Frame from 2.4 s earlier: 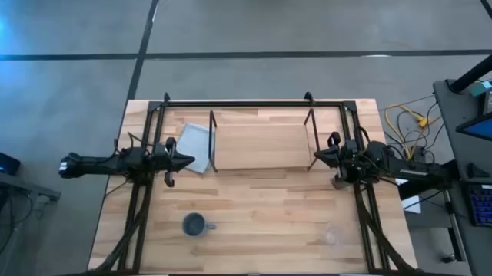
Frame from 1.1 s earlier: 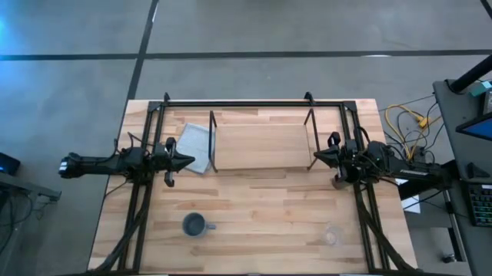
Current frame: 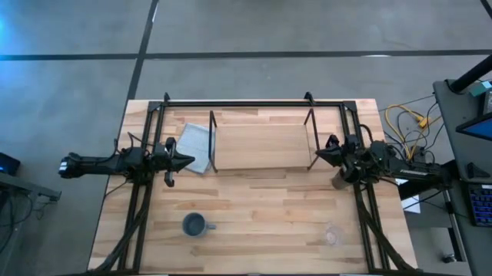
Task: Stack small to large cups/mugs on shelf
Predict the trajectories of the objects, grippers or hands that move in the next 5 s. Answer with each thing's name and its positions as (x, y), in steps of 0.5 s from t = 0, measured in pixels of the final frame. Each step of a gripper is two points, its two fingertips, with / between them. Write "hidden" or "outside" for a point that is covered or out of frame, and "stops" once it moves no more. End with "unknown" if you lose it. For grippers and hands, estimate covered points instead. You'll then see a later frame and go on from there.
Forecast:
robot's left gripper: (196, 161)/(196, 161) (193, 153)/(193, 153) (192, 124)/(192, 124) (204, 118)/(204, 118) (203, 115)/(203, 115) (199, 113)/(199, 113) (184, 106)/(184, 106) (185, 107)/(185, 108) (186, 108)/(186, 108) (187, 108)/(187, 108) (192, 110)/(192, 110)
robot's right gripper: (316, 152)/(316, 152) (329, 144)/(329, 144) (332, 127)/(332, 127) (337, 170)/(337, 170) (331, 205)/(331, 205) (330, 217)/(330, 217) (332, 223)/(334, 218) (331, 228)/(332, 224) (339, 224)/(340, 219) (346, 233)/(347, 228) (338, 225)/(341, 221)

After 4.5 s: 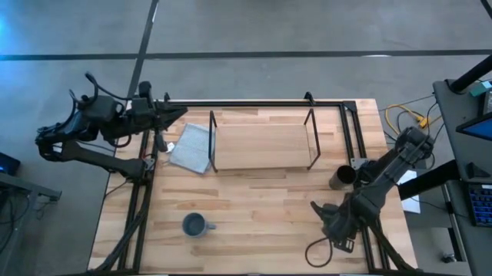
clear plastic cup: hidden hidden hidden hidden hidden hidden hidden (272, 150) (253, 149) (249, 151) (244, 143)
robot's left gripper: (187, 108)/(187, 108) (192, 110)/(192, 110) (192, 109)/(192, 110) (192, 109)/(192, 109) (191, 109)/(191, 109) (191, 109)/(191, 109) (191, 109)/(191, 109) (193, 109)/(193, 110) (203, 119)/(203, 119) (211, 126)/(211, 126) (210, 125)/(210, 125)
robot's right gripper: (346, 233)/(347, 228) (338, 225)/(341, 221) (338, 230)/(341, 226) (338, 229)/(341, 225) (338, 229)/(338, 229) (331, 215)/(331, 215) (305, 164)/(305, 164) (283, 142)/(283, 142) (264, 141)/(264, 141) (258, 144)/(258, 144) (254, 137)/(254, 137)

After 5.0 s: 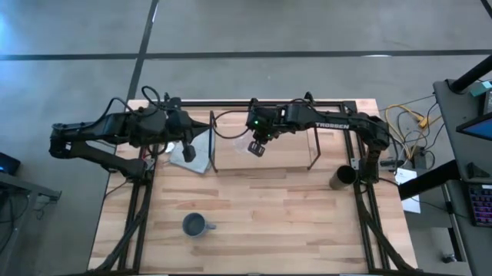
clear plastic cup: (244, 143) (239, 143) (241, 146) (241, 146) (234, 147) (229, 150) (234, 151) (233, 151) (233, 151) (230, 148) (230, 147)
robot's right gripper: (254, 137)/(254, 137) (249, 137)/(249, 137) (253, 140)/(253, 140) (252, 140)/(252, 140) (245, 141)/(245, 141) (238, 144)/(238, 144) (243, 144)/(243, 144) (238, 142)/(238, 142) (240, 141)/(240, 141) (236, 139)/(237, 139) (235, 140)/(236, 136)

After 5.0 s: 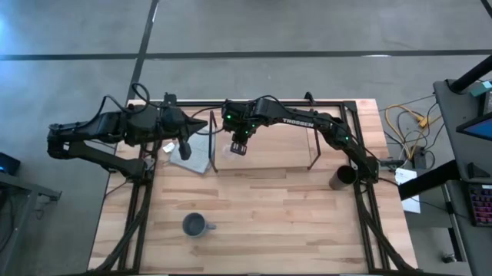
blue-grey mug: (196, 225) (196, 225) (196, 225) (196, 225) (196, 225) (196, 225) (196, 225) (207, 215) (225, 199) (227, 193) (228, 186)
robot's left gripper: (207, 122)/(207, 122) (205, 125)/(205, 125) (194, 164)/(194, 164) (192, 208)/(192, 208) (200, 217)/(200, 217) (201, 215)/(201, 220) (198, 210)/(198, 215) (208, 211)/(208, 211) (220, 186)/(220, 186) (225, 173)/(225, 173) (225, 170)/(225, 170)
robot's right gripper: (235, 140)/(236, 136) (247, 153)/(248, 150) (263, 179)/(264, 176) (271, 169)/(273, 164) (275, 177)/(276, 173) (281, 179)/(282, 175) (281, 179)/(282, 175) (279, 181)/(280, 176) (266, 185)/(266, 180) (256, 182)/(256, 177) (252, 182)/(251, 176)

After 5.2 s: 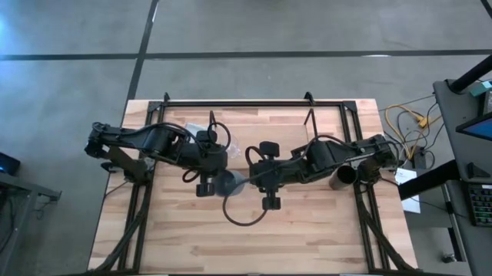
blue-grey mug: (228, 183) (238, 166) (248, 149) (250, 148) (252, 147) (249, 143) (251, 143) (253, 145) (255, 145) (258, 143) (259, 143)
robot's left gripper: (224, 169)/(224, 169) (226, 165)/(226, 165) (246, 135)/(246, 135) (254, 134)/(254, 134) (253, 134)/(253, 134) (250, 130)/(250, 130) (251, 130)/(251, 130) (251, 134)/(251, 134) (255, 133)/(255, 133) (255, 129)/(255, 133) (255, 128)/(255, 132)
robot's right gripper: (252, 182)/(252, 176) (250, 181)/(250, 175) (249, 149)/(251, 143) (257, 141)/(259, 135) (263, 141)/(266, 136) (263, 141)/(266, 136) (262, 141)/(265, 136) (262, 141)/(265, 136) (262, 141)/(265, 136) (265, 141)/(268, 136) (271, 141)/(274, 136)

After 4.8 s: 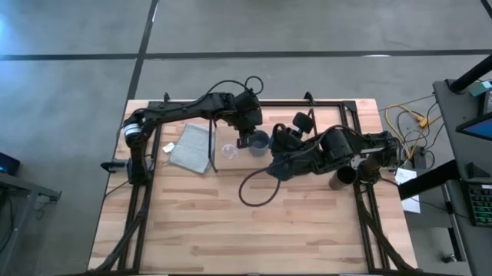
robot's left gripper: (255, 128)/(255, 132) (255, 128)/(255, 132) (246, 124)/(247, 127) (246, 127)/(247, 127) (245, 134)/(245, 134) (246, 144)/(246, 144) (257, 154)/(257, 154) (267, 148)/(267, 148) (266, 135)/(266, 135) (263, 135)/(263, 135) (259, 136)/(259, 136)
robot's right gripper: (272, 140)/(274, 135) (271, 149)/(274, 145) (271, 154)/(274, 149) stops

